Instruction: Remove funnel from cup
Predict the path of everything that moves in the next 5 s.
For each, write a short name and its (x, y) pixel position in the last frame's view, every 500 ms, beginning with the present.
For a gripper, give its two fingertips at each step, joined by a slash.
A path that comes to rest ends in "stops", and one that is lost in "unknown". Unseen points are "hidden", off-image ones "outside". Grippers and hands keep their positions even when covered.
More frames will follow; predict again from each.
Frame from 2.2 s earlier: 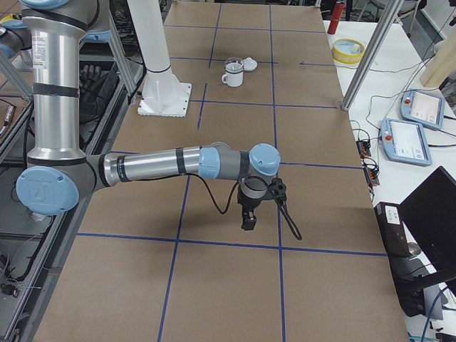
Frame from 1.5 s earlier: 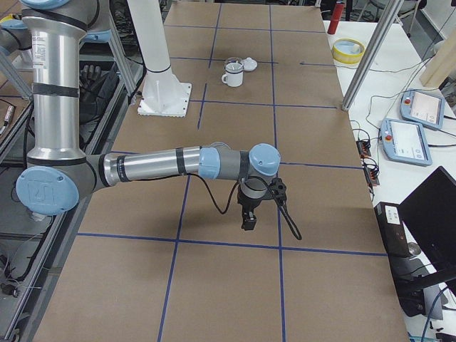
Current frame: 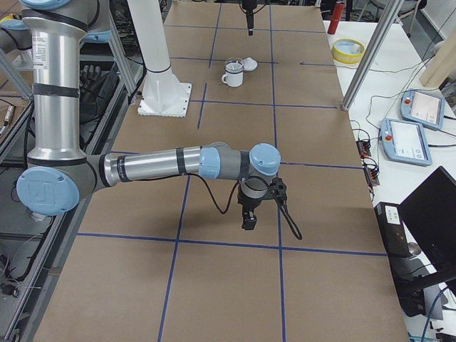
clear funnel: (234, 65) (234, 65) (234, 65) (234, 65) (234, 65) (239, 58) (248, 46) (257, 34) (266, 41) (276, 50) (286, 59)
robot's left gripper: (248, 32)/(249, 39) (243, 50)/(243, 59) (240, 64)/(240, 73) (235, 68)/(235, 77) (233, 71)/(233, 78) (232, 71)/(232, 72) (239, 55)/(239, 55) (259, 33)/(259, 33) (285, 34)/(286, 34) (297, 39)/(298, 39) (292, 54)/(292, 54)

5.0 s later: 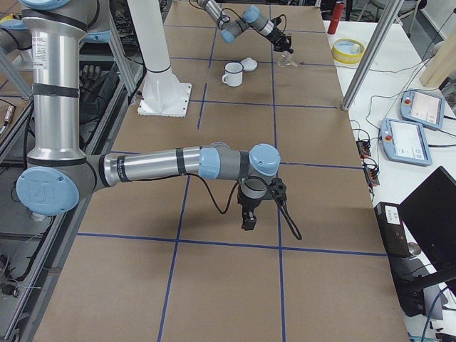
robot's left gripper: (291, 55)/(292, 55) (289, 61)/(289, 61) (288, 63)/(289, 62) (286, 64)/(292, 60) (282, 65)/(292, 59) (274, 66)/(284, 63) (262, 56)/(270, 56) (256, 49)/(262, 53) (254, 51)/(258, 57) (248, 58)/(251, 65) (248, 61)/(250, 67)

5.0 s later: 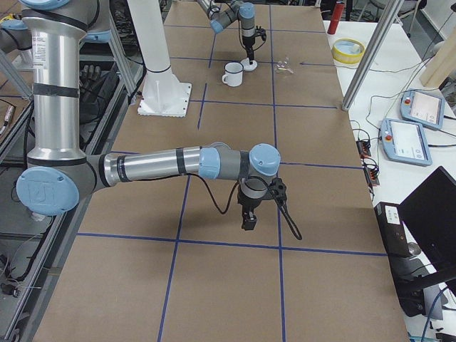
white lid with knob: (249, 64) (249, 64) (249, 64) (246, 59) (244, 53) (242, 47) (238, 55) (234, 62) stops
robot's left gripper: (248, 61)/(250, 67) (248, 61)/(250, 66) (249, 61)/(250, 65) (250, 55)/(251, 58) (251, 37)/(252, 40) (241, 44)/(243, 47) (235, 57)/(237, 60) (234, 59)/(237, 62) (235, 59)/(237, 63) (234, 59)/(237, 64) (233, 56)/(239, 64)

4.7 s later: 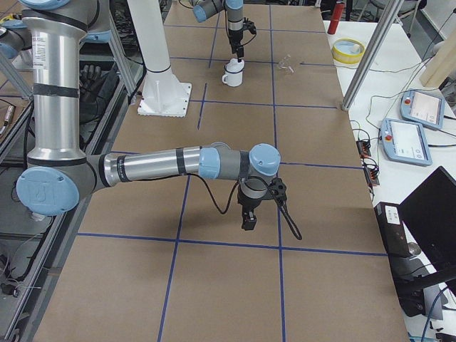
robot's left gripper: (234, 57)/(238, 64) (234, 56)/(239, 64) (239, 60)/(244, 68) (242, 64)/(248, 71) (243, 66)/(248, 73) (243, 66)/(248, 74) (243, 66)/(248, 73) (252, 55)/(257, 62) (269, 32)/(271, 38) (279, 10)/(278, 17) outside/(272, 3)

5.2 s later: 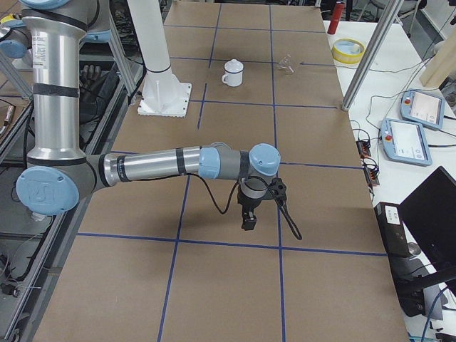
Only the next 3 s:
robot's left gripper: outside/(265, 1) outside/(255, 1) stops

